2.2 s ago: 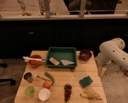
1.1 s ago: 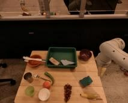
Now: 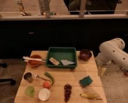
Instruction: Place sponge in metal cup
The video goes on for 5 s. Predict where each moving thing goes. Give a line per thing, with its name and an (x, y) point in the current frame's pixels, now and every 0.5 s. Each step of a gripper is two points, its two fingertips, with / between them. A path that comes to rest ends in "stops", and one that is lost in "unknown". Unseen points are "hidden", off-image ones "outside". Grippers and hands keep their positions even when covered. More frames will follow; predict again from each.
robot's right gripper: (98, 75)/(95, 60) (100, 76)/(94, 61) (99, 79)/(92, 65) (98, 82)/(89, 68) (95, 83)/(87, 71) (95, 84)/(87, 72) (94, 85)/(86, 73) (93, 86)/(84, 75) (92, 86)/(83, 76) (93, 86)/(84, 75) (93, 85)/(85, 74)

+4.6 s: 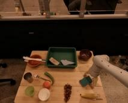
teal sponge: (86, 81) (85, 81) (85, 81) (85, 81) (85, 78) (84, 75) (80, 75) (76, 75) (76, 75) (72, 73) (66, 72)
robot's right gripper: (93, 85)/(84, 74) (93, 85)/(85, 75) (90, 82)/(87, 78) (89, 80)/(88, 79) (90, 78)/(89, 78) (89, 73)/(88, 72) (82, 73)/(82, 73) (81, 74)/(81, 73) (80, 74)/(80, 73) (77, 72)/(76, 72) (71, 71)/(71, 70)

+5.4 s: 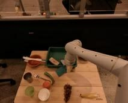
teal sponge: (62, 71) (57, 70) (56, 71) (54, 70) (49, 69) (43, 70) (39, 71) (38, 71) (35, 70) (31, 71) (27, 73)
robot's right gripper: (66, 69)/(65, 69) (60, 69)/(60, 68) (60, 69)/(60, 68) (59, 67)/(59, 67) (54, 66)/(53, 66) (46, 67)/(46, 66) (43, 68)/(43, 67) (43, 68)/(42, 67) (39, 67)/(38, 67) (34, 67)/(33, 67) (28, 70)/(27, 70)

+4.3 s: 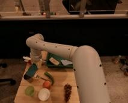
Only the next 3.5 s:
teal sponge: (32, 70) (29, 72) (25, 75) (23, 76) (25, 76) (25, 76) stops
robot's right gripper: (36, 67)/(35, 67) (30, 69)/(29, 69) (26, 72)/(25, 72) (26, 73)/(26, 72) (28, 73)/(27, 72) (30, 73)/(26, 72) (33, 75)/(22, 70) (34, 75)/(22, 70)

